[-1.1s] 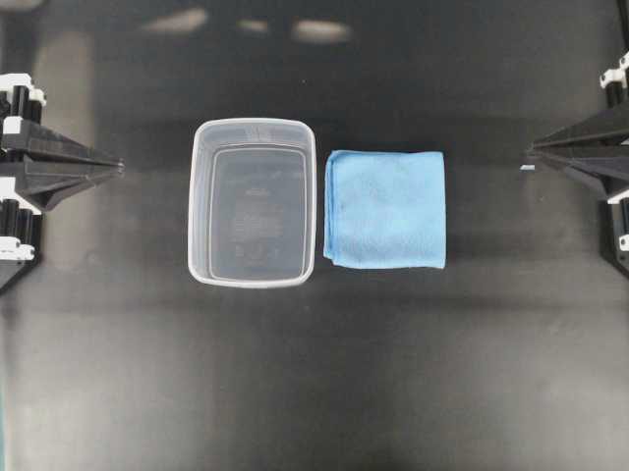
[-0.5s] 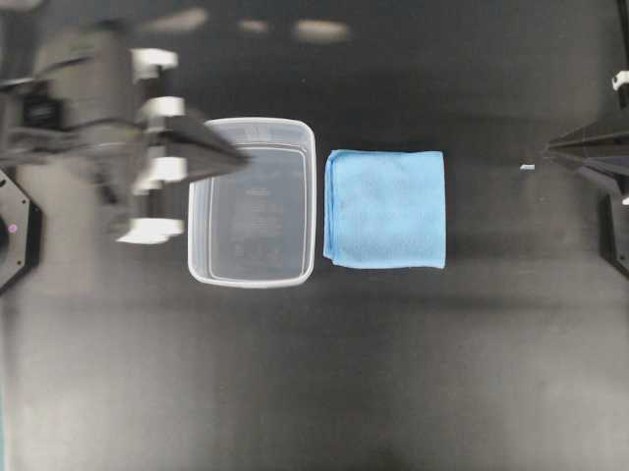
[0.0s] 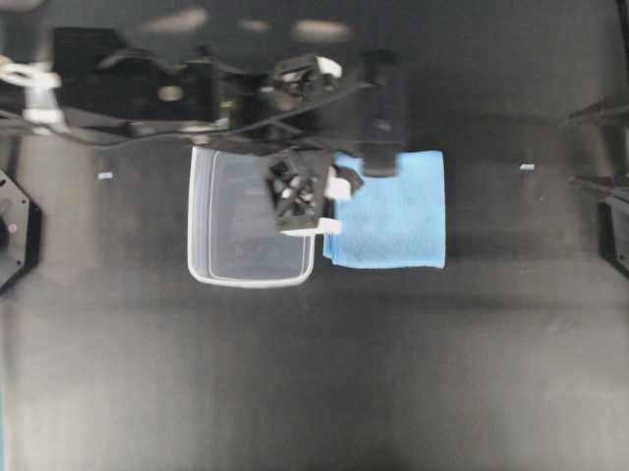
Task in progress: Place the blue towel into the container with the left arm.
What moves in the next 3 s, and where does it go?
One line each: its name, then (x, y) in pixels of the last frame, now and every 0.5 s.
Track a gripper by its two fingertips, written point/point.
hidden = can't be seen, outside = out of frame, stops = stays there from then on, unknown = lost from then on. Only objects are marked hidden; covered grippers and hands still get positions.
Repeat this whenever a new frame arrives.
blue folded towel: (385, 209) (385, 209) (385, 210) (368, 202) (329, 182) (266, 181) (258, 190)
robot's left gripper: (361, 151)/(361, 179) (400, 159)/(397, 225) (386, 177)/(384, 236) (385, 207)/(384, 216) (362, 152)/(362, 163) (254, 164)/(254, 174) (243, 170)/(243, 181)
robot's right gripper: (581, 188)/(571, 114) (606, 187)/(593, 102) (627, 181)/(612, 94) stops

